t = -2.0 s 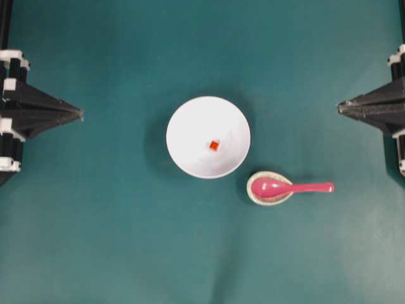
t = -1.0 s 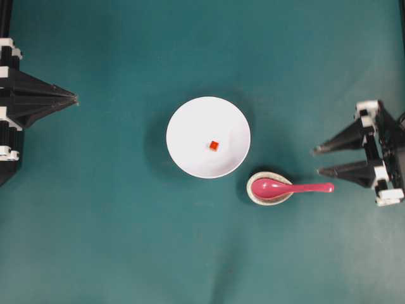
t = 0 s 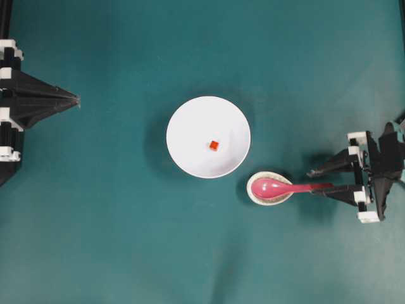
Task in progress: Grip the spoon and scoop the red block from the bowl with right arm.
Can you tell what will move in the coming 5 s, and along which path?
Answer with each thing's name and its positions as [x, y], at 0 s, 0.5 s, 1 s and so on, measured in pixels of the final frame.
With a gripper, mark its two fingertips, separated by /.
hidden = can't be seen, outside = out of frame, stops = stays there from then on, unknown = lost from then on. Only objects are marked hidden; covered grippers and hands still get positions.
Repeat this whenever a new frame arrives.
pink spoon: [289, 188] [289, 188] [288, 187] [283, 189] [265, 170] [246, 151] [238, 147] [239, 143] [237, 140] [227, 142] [218, 137]
red block: [214, 146] [214, 146] [214, 146] [214, 146] hidden hidden [214, 146] [214, 146] [211, 145] [202, 143] [195, 135]
robot's left gripper: [78, 97]/[78, 104] [78, 98]/[78, 105] [78, 99]/[77, 105] [79, 103]/[78, 109] [80, 104]/[79, 110] [84, 108]/[84, 114] stops
robot's right gripper: [318, 198]/[315, 165] [319, 199]/[316, 167] [317, 196]/[315, 172] [313, 199]/[311, 176] [298, 203]/[295, 179] [274, 154]/[279, 134] [257, 153]/[262, 132] [255, 142]/[260, 120] [257, 142]/[262, 120] [243, 145]/[247, 123] [231, 143]/[236, 120]

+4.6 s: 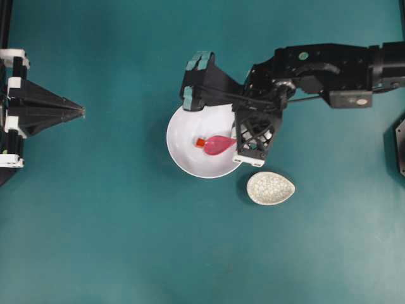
pink spoon: [225, 143] [217, 136] [208, 132] [200, 132] [214, 135] [231, 139] [236, 141] [217, 136] [200, 131] [204, 131] [224, 129]
red block: [201, 143] [195, 134] [183, 132] [179, 132] [191, 135] [205, 139] [210, 140] [191, 134] [178, 129] [180, 129] [203, 126]
robot's right gripper: [240, 146]/[245, 124] [231, 142]/[236, 120] [225, 133]/[231, 112] [218, 138]/[225, 117] [235, 140]/[243, 118] [254, 142]/[262, 121] [252, 147]/[259, 126] [232, 142]/[241, 122] [213, 137]/[221, 117] [221, 140]/[229, 120] [253, 143]/[258, 120]

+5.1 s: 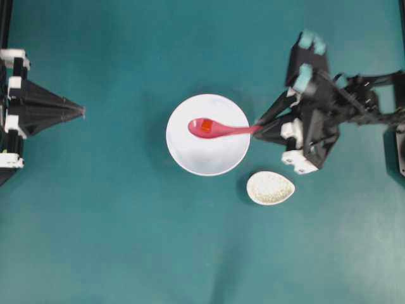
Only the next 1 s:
pink spoon: [227, 129] [230, 122] [229, 119]
red block: [206, 125] [207, 118] [206, 115]
robot's right gripper: [256, 141]/[261, 119] [263, 135]/[267, 111] [263, 133]/[267, 108]

